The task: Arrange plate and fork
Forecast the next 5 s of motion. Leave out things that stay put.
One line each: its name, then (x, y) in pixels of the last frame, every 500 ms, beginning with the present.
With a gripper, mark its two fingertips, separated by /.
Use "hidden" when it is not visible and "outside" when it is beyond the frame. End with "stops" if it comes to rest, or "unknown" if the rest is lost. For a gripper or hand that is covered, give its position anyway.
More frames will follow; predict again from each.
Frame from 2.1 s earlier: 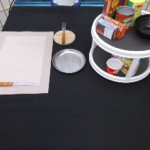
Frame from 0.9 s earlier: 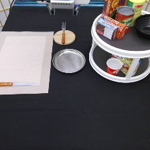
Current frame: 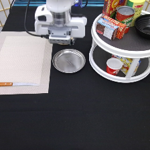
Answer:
round metal plate: (69, 61) (69, 61) (69, 61) (68, 61) (63, 61) (54, 60) (44, 61) (35, 61) (28, 62) (24, 61) (19, 61)
gripper: (53, 44)/(70, 44) (55, 53)/(71, 54) (56, 59)/(72, 59) (57, 61)/(72, 61) (52, 61)/(67, 62) (42, 61)/(58, 61) (31, 60)/(47, 60) (24, 61)/(39, 62) (17, 61)/(32, 62) (9, 60)/(25, 62) (6, 59)/(21, 61)

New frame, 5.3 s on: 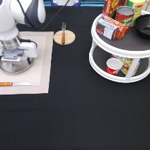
round metal plate: (17, 61) (22, 61) (24, 61) stops
gripper: (13, 60)/(28, 61) (21, 60)/(37, 59) (18, 53)/(35, 53) (26, 47)/(44, 47) (38, 39)/(55, 39) (45, 35)/(61, 34) (50, 36)/(65, 35) (54, 35)/(68, 34) (55, 31)/(69, 30) (55, 36)/(69, 35) (56, 37)/(70, 37)

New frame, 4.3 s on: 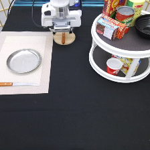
fork with wooden handle: (64, 33) (64, 33) (64, 33) (64, 33) (62, 32) (58, 29) (54, 26) (49, 25) (45, 25) (42, 26) (39, 27)
gripper: (55, 33)/(69, 33) (56, 37)/(69, 37) (57, 37)/(71, 36) (57, 37)/(71, 37) (61, 37)/(66, 37) (62, 37)/(65, 37) (54, 31)/(57, 31) (42, 29)/(45, 29) (39, 28)/(42, 28) (39, 28)/(40, 29) (34, 28)/(35, 29)

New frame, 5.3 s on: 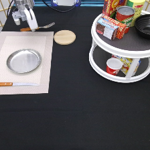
fork with wooden handle: (37, 28) (33, 30) (27, 33) (26, 35) (27, 36) (28, 36) (28, 36) (27, 35) (29, 37) stops
gripper: (32, 29)/(33, 30) (29, 31)/(29, 32) (20, 33)/(20, 34) (22, 36)/(22, 37) (24, 36)/(23, 38) (23, 36)/(23, 38) (23, 36)/(23, 38) (22, 35)/(22, 36) (24, 36)/(24, 38) (24, 37)/(24, 39) (23, 32)/(22, 37)

